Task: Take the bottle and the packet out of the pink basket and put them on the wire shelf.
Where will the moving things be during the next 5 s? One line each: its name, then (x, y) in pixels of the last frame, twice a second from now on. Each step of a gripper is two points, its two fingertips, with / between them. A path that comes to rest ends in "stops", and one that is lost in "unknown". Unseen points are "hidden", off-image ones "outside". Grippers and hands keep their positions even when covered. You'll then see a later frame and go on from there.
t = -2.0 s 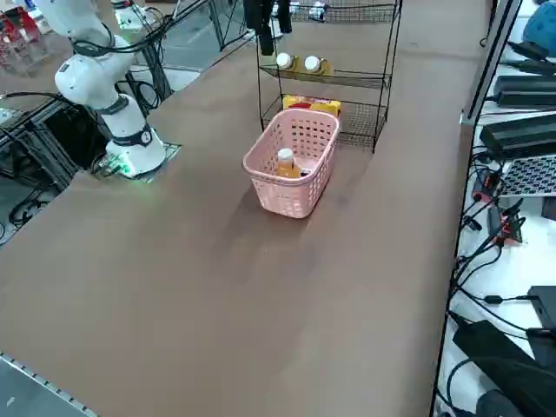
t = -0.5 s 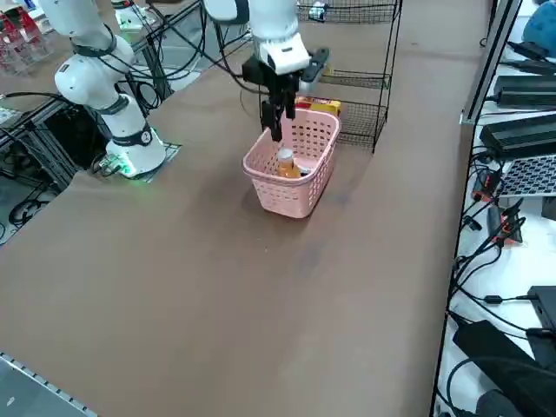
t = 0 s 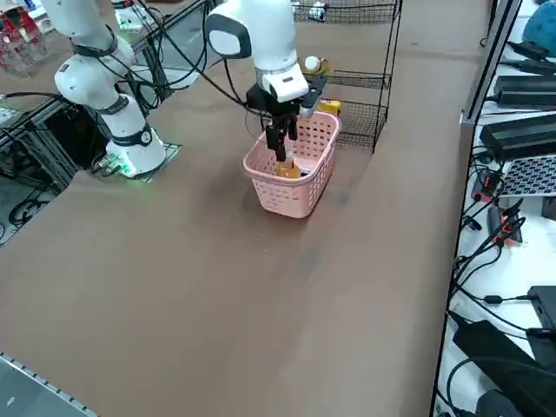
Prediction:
orange drink bottle with white cap: (288, 174) (288, 174) (288, 174) (289, 174) (290, 173) (291, 173) (303, 138) (315, 104) (327, 82) (339, 73) (351, 63)
gripper: (281, 160)/(293, 139) (283, 167)/(293, 147) (282, 174)/(291, 154) (282, 175)/(290, 157) (283, 175)/(289, 159) (285, 173)/(290, 161) (292, 149)/(296, 136) (303, 102)/(308, 87) (325, 74)/(329, 56) (343, 56)/(347, 36) (347, 60)/(351, 39)

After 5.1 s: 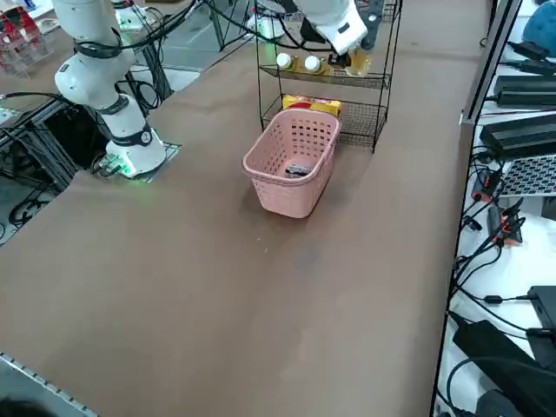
orange drink bottle with white cap: (354, 61) (351, 62) (347, 63) (345, 64) (345, 65) (343, 66) stops
gripper: (347, 61)/(352, 40) (349, 55)/(355, 35) (344, 60)/(350, 41) (340, 65)/(346, 47) (342, 67)/(346, 49) (340, 73)/(342, 55) (338, 73)/(340, 56) (338, 73)/(340, 56) (338, 73)/(341, 56) (339, 74)/(342, 54) (343, 70)/(347, 47)

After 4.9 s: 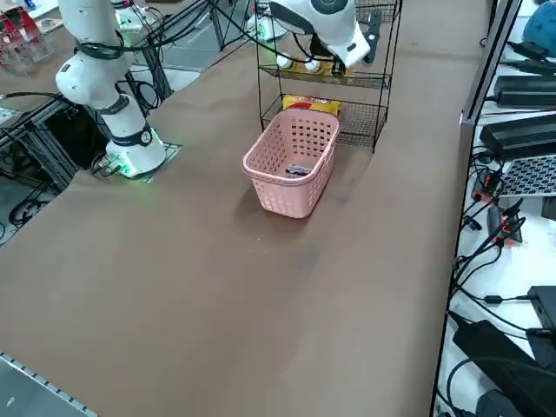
gripper: (342, 71)/(346, 48) (345, 77)/(349, 53) (346, 81)/(350, 56) (339, 104)/(339, 77) (323, 131)/(324, 101) (299, 153)/(307, 126) (295, 148)/(307, 125) (293, 157)/(307, 135) (293, 159)/(306, 138) (292, 166)/(305, 145) (291, 173)/(303, 153)

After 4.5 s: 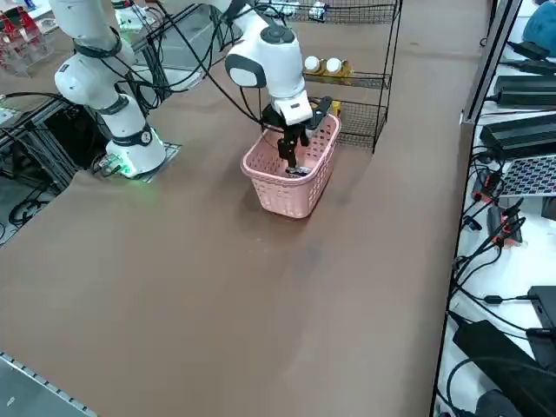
small blue and white packet: (298, 173) (298, 173) (298, 173) (298, 173) (298, 173) (298, 173) (298, 173) (298, 173) (299, 173) (301, 162) (303, 149)
gripper: (292, 166)/(305, 145) (291, 173)/(303, 153) (291, 178)/(302, 158) (290, 181)/(301, 161) (290, 183)/(301, 163) (290, 184)/(301, 164) (290, 185)/(301, 166) (292, 184)/(301, 168) (295, 182)/(301, 171) (298, 177)/(304, 168) (297, 164)/(302, 154)

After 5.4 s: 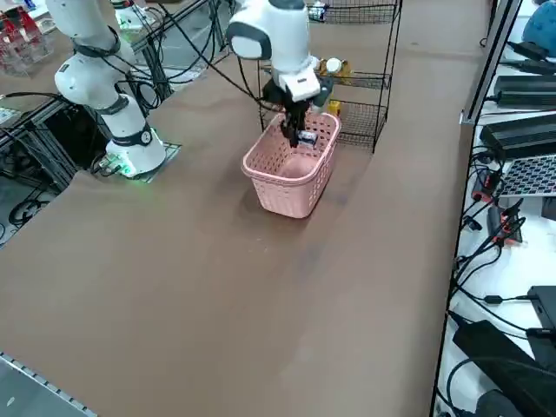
small blue and white packet: (304, 138) (306, 103) (308, 85) hidden hidden hidden hidden hidden (344, 1) (345, 6) (346, 11)
gripper: (295, 145)/(300, 135) (294, 111)/(299, 100) (304, 66)/(308, 55) (319, 15)/(319, 7) outside outside outside outside/(335, 1) (353, 3)/(338, 5) (356, 11)/(342, 13) (360, 11)/(339, 13)

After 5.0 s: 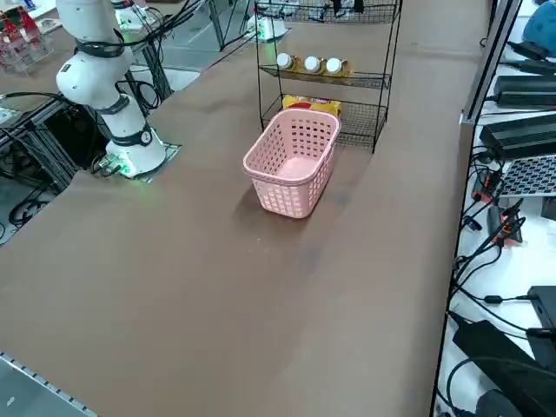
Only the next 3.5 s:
gripper: (360, 11)/(339, 13) outside outside (342, 3)/outside (315, 31)/(303, 17) (285, 47)/(291, 28) (262, 50)/(278, 31) (262, 49)/(280, 30)

